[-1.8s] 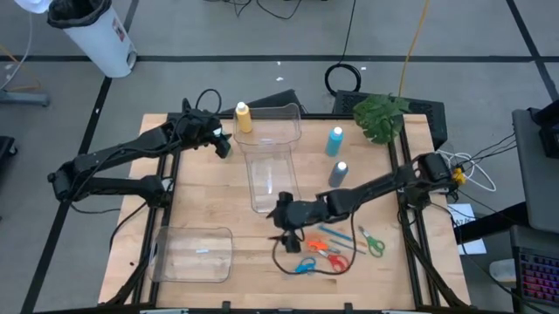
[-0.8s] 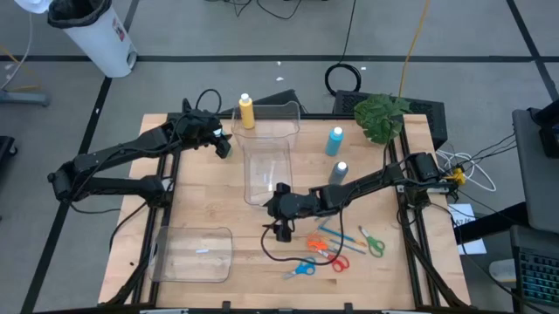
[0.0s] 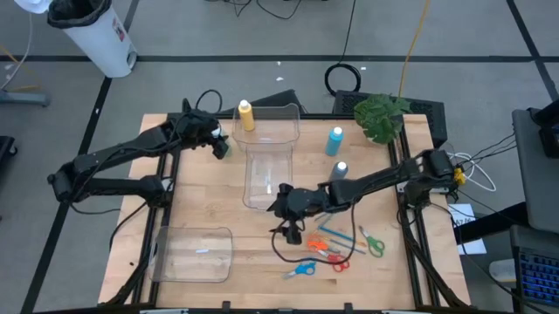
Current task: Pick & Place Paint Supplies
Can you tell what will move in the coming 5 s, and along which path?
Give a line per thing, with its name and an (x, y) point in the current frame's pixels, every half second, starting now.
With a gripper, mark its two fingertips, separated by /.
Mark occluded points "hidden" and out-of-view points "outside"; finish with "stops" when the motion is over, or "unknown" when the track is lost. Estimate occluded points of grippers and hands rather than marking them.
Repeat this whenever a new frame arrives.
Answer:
green paint bottle: (223, 144) (224, 144) (224, 144) (224, 144) (224, 144) (224, 143) (228, 152) (233, 164) (237, 175) (239, 185) (241, 169)
robot's left gripper: (218, 127)/(227, 136) (213, 128)/(223, 136) (219, 130)/(225, 136) (219, 129)/(225, 134) (215, 126)/(224, 133) (216, 127)/(221, 131) (209, 115)/(214, 119) (217, 109)/(220, 114) (218, 175)/(212, 182) (224, 187)/(218, 194) (240, 128)/(242, 136)
robot's right gripper: (269, 229)/(267, 209) (281, 218)/(280, 197) (287, 215)/(286, 195) (287, 215)/(286, 195) (287, 216)/(286, 196) (287, 216)/(287, 196) (287, 216)/(287, 196) (293, 214)/(293, 194) (305, 205)/(307, 185) stops

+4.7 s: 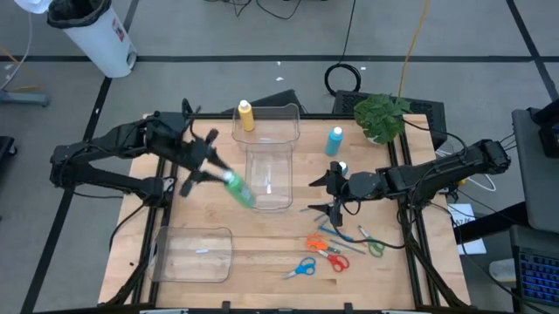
green paint bottle: (239, 189) (242, 156) (244, 122) (244, 121) (243, 128) (243, 133) stops
robot's left gripper: (235, 166)/(232, 175) (243, 116)/(246, 123) (242, 101)/(245, 106) (237, 108)/(241, 112) (239, 114)/(243, 119) (240, 118)/(243, 123) (240, 120)/(243, 124) (239, 116)/(245, 125) (232, 102)/(240, 110) (226, 108)/(232, 117) (219, 110)/(225, 119)
robot's right gripper: (308, 204)/(309, 184) (308, 203)/(309, 183) (308, 201)/(310, 181) (308, 201)/(310, 181) (308, 201)/(310, 181) (308, 201)/(310, 181) (308, 201)/(310, 181) (308, 201)/(310, 181) (312, 199)/(314, 179) (321, 169)/(332, 152) (330, 134)/(342, 123)

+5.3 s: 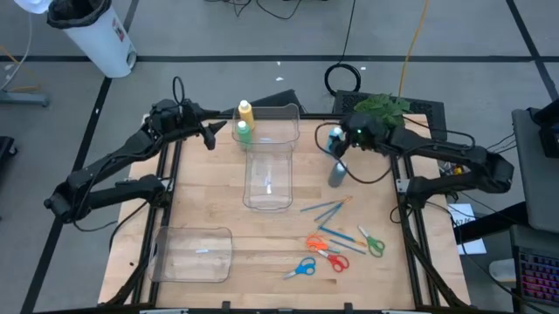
blue paint bottle: (334, 142) (333, 142) (327, 136) (313, 121) (300, 113) (290, 111) stops
robot's right gripper: (330, 133)/(341, 124) (329, 134)/(339, 126) (331, 130)/(335, 127) (320, 107)/(324, 103) (292, 99)/(295, 94) (288, 102)/(291, 98) (285, 106)/(289, 101) (284, 106)/(289, 100) (282, 107)/(290, 96) (303, 116)/(312, 102) (334, 160)/(340, 144)

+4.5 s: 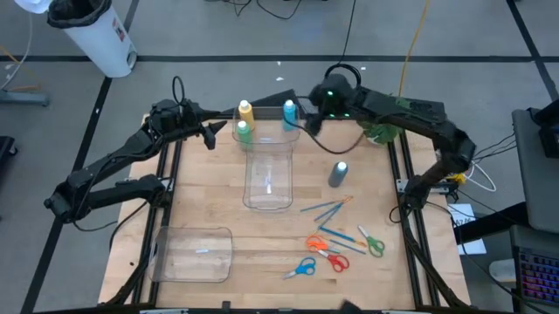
dark gray paint bottle: (338, 174) (338, 174) (338, 174) (338, 174) (337, 174) (336, 174) (327, 164) (318, 151) (295, 125) (288, 125) (286, 130)
robot's right gripper: (303, 116)/(312, 102) (334, 160)/(340, 144) (340, 172)/(346, 158) (338, 172)/(343, 161) (338, 169)/(341, 163) (337, 169)/(340, 162) (335, 166)/(337, 161) (331, 144)/(333, 139) (301, 115)/(303, 109) (284, 113)/(287, 108) (284, 121)/(286, 117)

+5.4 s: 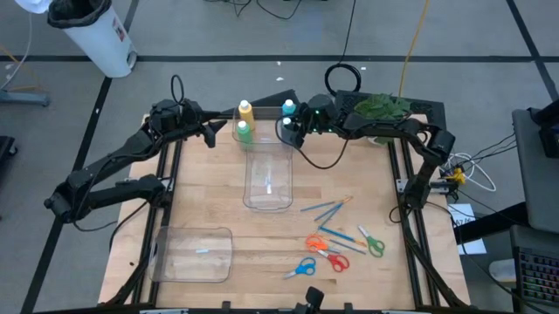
blue pencil: (332, 215) (332, 215) (332, 215) (332, 215) (332, 215) (332, 215) (332, 215) (332, 215) (333, 213) (321, 209) (297, 200)
robot's right gripper: (285, 123)/(288, 118) (283, 126)/(288, 116) (297, 142)/(300, 129) (315, 207)/(311, 192) (325, 233)/(319, 221) (328, 232)/(323, 221) (325, 227)/(322, 218) (324, 222)/(322, 217) (326, 219)/(326, 219) (315, 215)/(315, 215) (301, 198)/(301, 198)

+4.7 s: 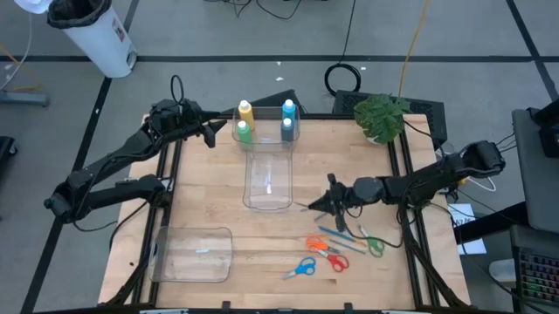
blue pencil: (313, 208) (287, 195) (266, 187) (271, 181) (274, 181) (275, 185) (274, 190) stops
robot's right gripper: (308, 206)/(308, 206) (288, 193)/(288, 193) (266, 184)/(266, 184) (270, 179)/(270, 178) (271, 177)/(271, 177) (273, 178)/(274, 177) (271, 181)/(276, 174) (279, 176)/(285, 165) (292, 167)/(297, 155) (316, 185)/(321, 173) (335, 207)/(337, 195)

